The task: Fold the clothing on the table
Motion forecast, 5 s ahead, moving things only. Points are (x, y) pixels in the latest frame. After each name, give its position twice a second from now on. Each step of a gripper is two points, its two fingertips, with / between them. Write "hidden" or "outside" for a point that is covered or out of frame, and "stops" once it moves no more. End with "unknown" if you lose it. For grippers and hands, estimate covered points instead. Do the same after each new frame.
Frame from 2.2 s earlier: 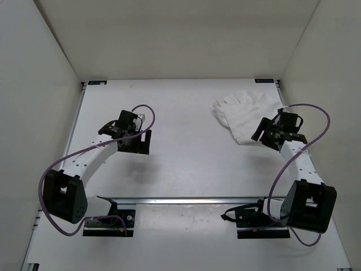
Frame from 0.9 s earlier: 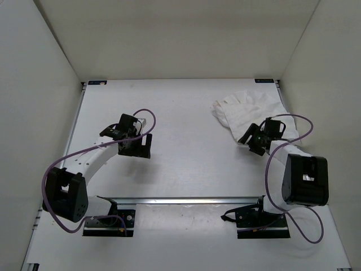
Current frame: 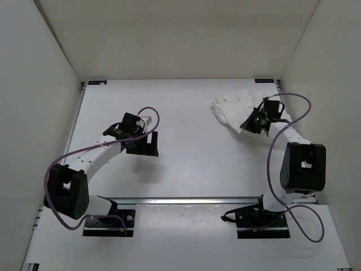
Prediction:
white garment: (250, 113) (214, 103) (200, 120) (203, 124) (200, 125) (194, 126) (189, 121) (192, 118) (193, 125) (191, 138) (185, 139)
robot's left gripper: (141, 153)/(158, 154) (162, 139)/(174, 135) (153, 115)/(162, 109) (159, 131)/(170, 126) (156, 146)/(167, 141) (161, 139)/(161, 139) (147, 95)/(147, 95) (151, 130)/(151, 130) (158, 66)/(158, 66) (148, 154)/(148, 154) (148, 135)/(158, 134)
robot's right gripper: (242, 127)/(242, 127) (216, 69)/(216, 69) (206, 98)/(206, 98) (201, 98)/(201, 98) (196, 101)/(196, 101) (193, 104)/(193, 104) (214, 108)/(214, 108) (214, 129)/(214, 129) (233, 70)/(233, 70) (213, 172)/(213, 172) (220, 138)/(223, 143)

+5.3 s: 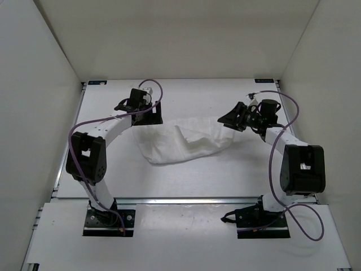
white garment: (182, 139) (182, 139) (183, 139) (183, 138) (183, 138) (183, 138) (185, 138) (189, 138) (192, 141) (194, 144) (192, 158)
robot's left gripper: (145, 123)/(162, 122) (156, 138)/(156, 138) (166, 143)/(166, 143) (164, 138)/(164, 138) (160, 124)/(161, 124) (154, 140)/(154, 140) (155, 145)/(155, 145) (156, 144)/(156, 144) (156, 147)/(156, 147) (161, 148)/(161, 148) (159, 162)/(159, 162)
robot's right gripper: (218, 121)/(222, 124) (202, 152)/(202, 152) (198, 142)/(198, 142) (213, 126)/(213, 126) (216, 116)/(223, 116) (215, 144)/(230, 144) (209, 132)/(224, 129) (200, 129)/(212, 124) (203, 130)/(203, 130) (212, 140)/(212, 140) (215, 149)/(220, 150)

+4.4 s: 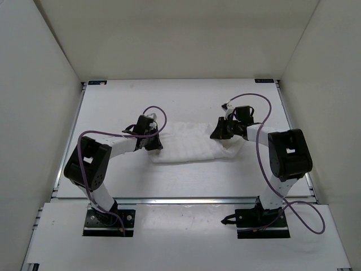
white garment: (195, 142) (193, 156) (189, 159) (188, 161) (185, 160) (186, 155) (192, 152) (195, 150) stops
robot's left gripper: (161, 148)/(161, 148) (159, 161)/(159, 161) (158, 167)/(158, 167) (158, 168)/(158, 168) (159, 155)/(159, 155) (171, 159)/(171, 159) (189, 150)/(189, 150) (198, 148)/(198, 148) (173, 124)/(173, 124) (173, 153)/(173, 153) (175, 152)/(175, 152)
robot's right gripper: (211, 137)/(211, 137) (214, 150)/(218, 151) (225, 147)/(236, 151) (221, 162)/(232, 166) (226, 160)/(226, 160) (224, 144)/(224, 144) (196, 136)/(196, 136) (184, 141)/(184, 141) (192, 133)/(192, 133) (189, 133)/(189, 133) (176, 141)/(176, 141)

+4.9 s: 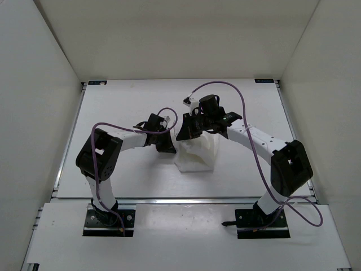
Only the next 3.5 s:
white garment: (195, 149) (193, 152) (191, 152) stops
robot's left gripper: (175, 152)/(175, 152) (173, 151)/(173, 151) (168, 147)/(168, 147) (170, 123)/(170, 123) (183, 159)/(183, 159) (180, 158)/(182, 158) (142, 118)/(161, 120) (127, 152)/(146, 154)
robot's right gripper: (177, 139)/(177, 139) (173, 161)/(174, 161) (185, 137)/(185, 136) (203, 155)/(203, 155) (198, 163)/(198, 163) (207, 135)/(209, 136) (220, 130)/(227, 130) (221, 141)/(227, 141)

